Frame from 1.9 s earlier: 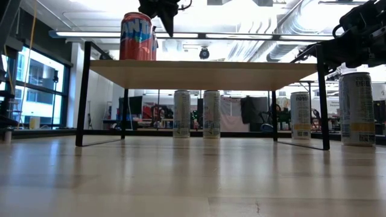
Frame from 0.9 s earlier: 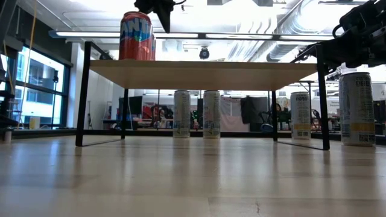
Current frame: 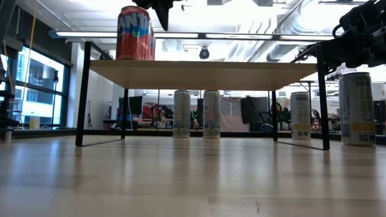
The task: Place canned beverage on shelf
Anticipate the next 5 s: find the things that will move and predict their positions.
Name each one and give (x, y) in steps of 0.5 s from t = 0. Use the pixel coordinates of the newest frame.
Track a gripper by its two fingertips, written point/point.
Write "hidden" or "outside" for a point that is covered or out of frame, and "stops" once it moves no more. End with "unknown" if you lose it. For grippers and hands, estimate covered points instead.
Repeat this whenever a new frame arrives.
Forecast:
red Fanta can: (134, 34) (131, 31) (131, 30) (131, 30) (131, 30) (131, 30) (129, 30) stops
robot's left gripper: (151, 30)/(166, 20) (150, 28)/(165, 17) (157, 22)/(172, 9) outside outside (167, 22)/(164, 10) (165, 28)/(162, 17) (161, 28)/(158, 19) (161, 31)/(161, 22) (159, 31)/(159, 24) (156, 1)/outside

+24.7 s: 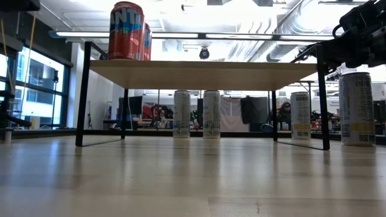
red Fanta can: hidden hidden (6, 29) hidden hidden (185, 19) (183, 20) (181, 23) (178, 25) (177, 28) (175, 32)
robot's left gripper: outside (7, 14)/outside outside outside outside (188, 1)/outside (184, 17)/(187, 9) (184, 13)/(184, 3) (182, 15)/(182, 6) (175, 31)/(175, 23) (178, 27)/(175, 16)

